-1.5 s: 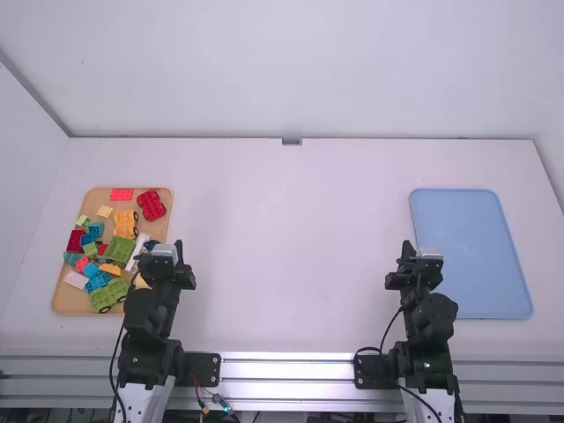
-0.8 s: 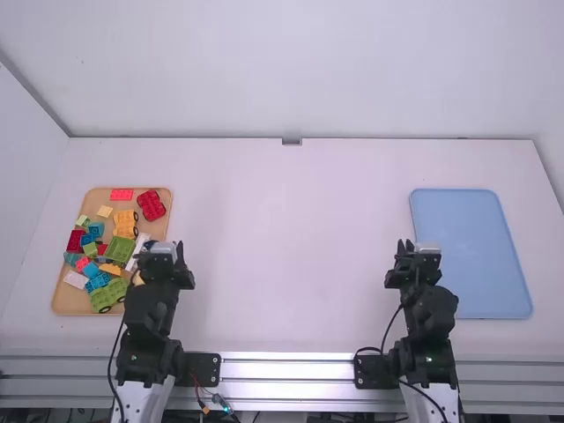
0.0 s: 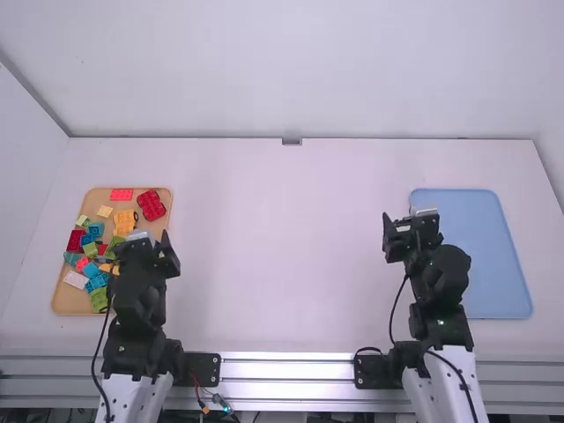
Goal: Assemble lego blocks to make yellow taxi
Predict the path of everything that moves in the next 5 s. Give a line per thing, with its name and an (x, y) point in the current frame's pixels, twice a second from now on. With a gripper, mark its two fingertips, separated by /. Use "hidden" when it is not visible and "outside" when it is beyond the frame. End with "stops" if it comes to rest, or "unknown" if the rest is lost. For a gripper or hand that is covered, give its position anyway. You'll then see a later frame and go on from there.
yellow wheeled car base: (125, 224) (125, 224) (125, 224) (125, 224) (125, 224) (125, 224) hidden hidden (156, 201) (248, 216) (285, 254)
robot's left gripper: (140, 237)/(165, 232) (120, 238)/(156, 225) (88, 235)/(129, 218) (84, 227)/(122, 214) (98, 223)/(131, 218) (109, 228)/(138, 222) (116, 234)/(141, 229) (116, 232)/(136, 227) (130, 212)/(150, 210) (237, 204)/(248, 221) (274, 247)/(276, 267)
robot's right gripper: (384, 213)/(408, 209) (369, 194)/(403, 184) (352, 186)/(390, 169) (352, 187)/(389, 168) (350, 186)/(388, 168) (337, 190)/(372, 168) (337, 190)/(372, 167) (337, 190)/(372, 168) (337, 190)/(372, 167) (349, 192)/(386, 174) (372, 199)/(414, 187)

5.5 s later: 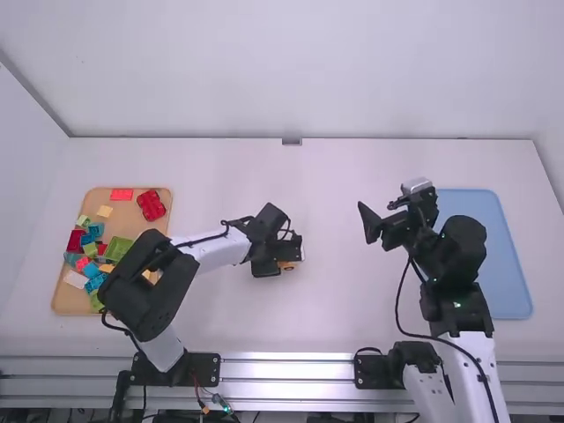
robot's left gripper: (272, 249)/(274, 270) (269, 235)/(274, 268) (175, 189)/(209, 203) (116, 210)/(151, 194) (90, 214)/(115, 190) (98, 217)/(115, 198) (99, 225)/(113, 209) (100, 220)/(107, 212) (101, 220)/(106, 213) (121, 206)/(127, 199) (215, 234)/(219, 226)
robot's right gripper: (359, 203)/(400, 187) (354, 200)/(394, 181) (353, 193)/(392, 174) (341, 187)/(378, 166) (342, 185)/(379, 165) (344, 185)/(381, 165) (339, 187)/(376, 166) (338, 187)/(375, 166) (342, 189)/(378, 169) (342, 192)/(379, 172) (340, 196)/(376, 175)

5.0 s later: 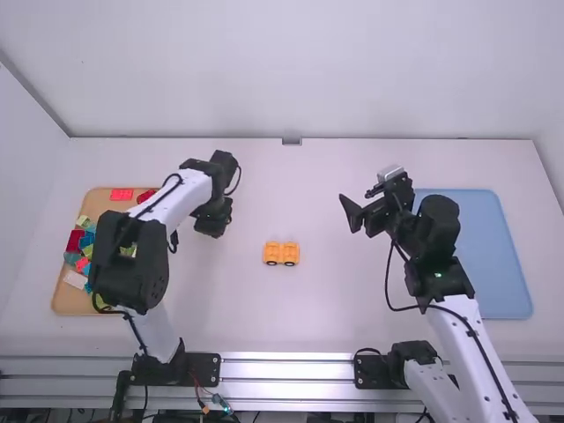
robot's left gripper: (215, 234)/(219, 226) (236, 250)/(237, 241) (236, 266)/(240, 234) (228, 253)/(243, 223) (209, 187)/(240, 206) (234, 212)/(222, 246) (243, 216)/(235, 250) (246, 229)/(239, 260) (240, 229)/(235, 260) (241, 233)/(237, 254) (240, 240)/(238, 251)

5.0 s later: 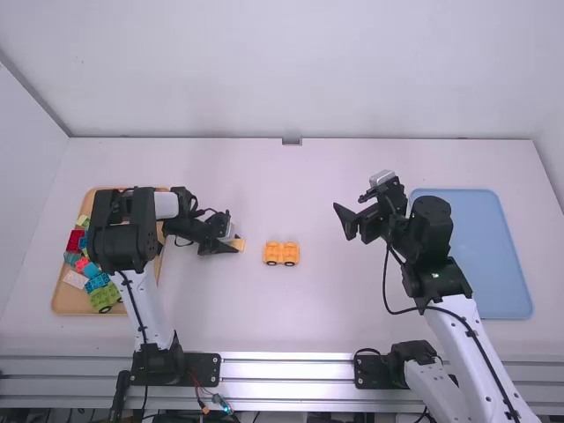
small flat yellow brick: (236, 245) (239, 241) (256, 242) (263, 245) (270, 248) (273, 249) stops
robot's left gripper: (240, 240)/(238, 251) (243, 238)/(242, 247) (261, 239)/(259, 249) (276, 248)/(274, 258) stops
robot's right gripper: (335, 204)/(370, 184) (335, 211)/(368, 189) (318, 236)/(335, 205) (304, 261)/(309, 226) (291, 267)/(295, 234) (284, 268)/(287, 237) (284, 268)/(287, 236) (281, 269)/(283, 241) (282, 264)/(283, 245) stops

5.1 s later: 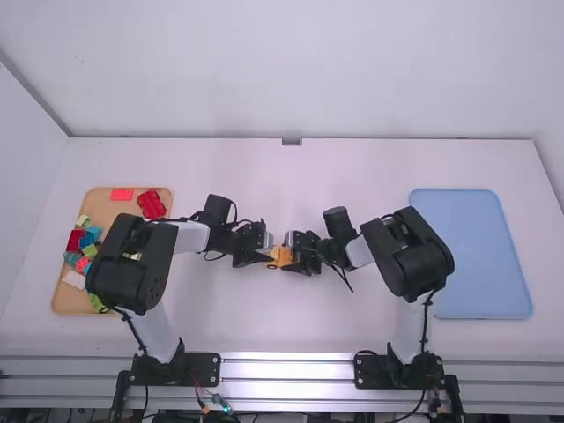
robot's left gripper: (274, 249)/(273, 259) (274, 249)/(273, 259) (277, 249)/(276, 259) (276, 249)/(275, 259) (276, 247)/(275, 262) (275, 240)/(274, 266) (277, 245)/(277, 245) (278, 252)/(278, 252) (277, 254)/(277, 254) (276, 255)/(276, 255) (270, 239)/(271, 253)

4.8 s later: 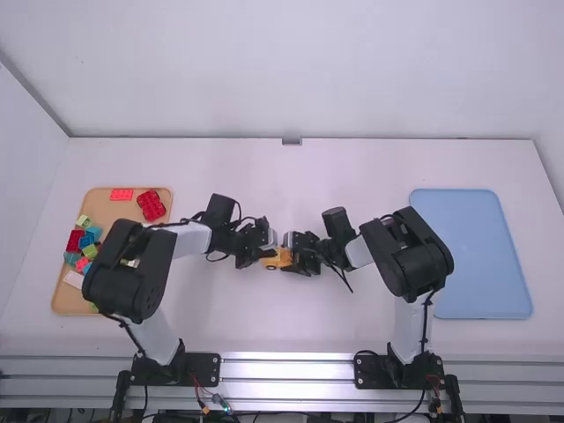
rounded yellow brick: hidden (143, 277) (143, 277) (143, 277) (143, 277) (143, 277) (143, 277) (144, 277) (145, 276) (145, 276) (168, 248)
robot's left gripper: (275, 254)/(275, 254) (248, 201)/(258, 235) (179, 191)/(209, 201) (126, 251)/(158, 231) (120, 259)/(144, 249) (133, 276)/(151, 268) (131, 277)/(147, 272) (133, 275)/(152, 270) (136, 274)/(153, 269) (144, 276)/(154, 273) (147, 251)/(157, 249)
robot's right gripper: (282, 267)/(282, 247) (283, 267)/(284, 243) (288, 273)/(291, 241) (300, 251)/(309, 218) (300, 236)/(310, 202) (301, 226)/(313, 193) (300, 222)/(313, 189) (300, 221)/(312, 187) stops

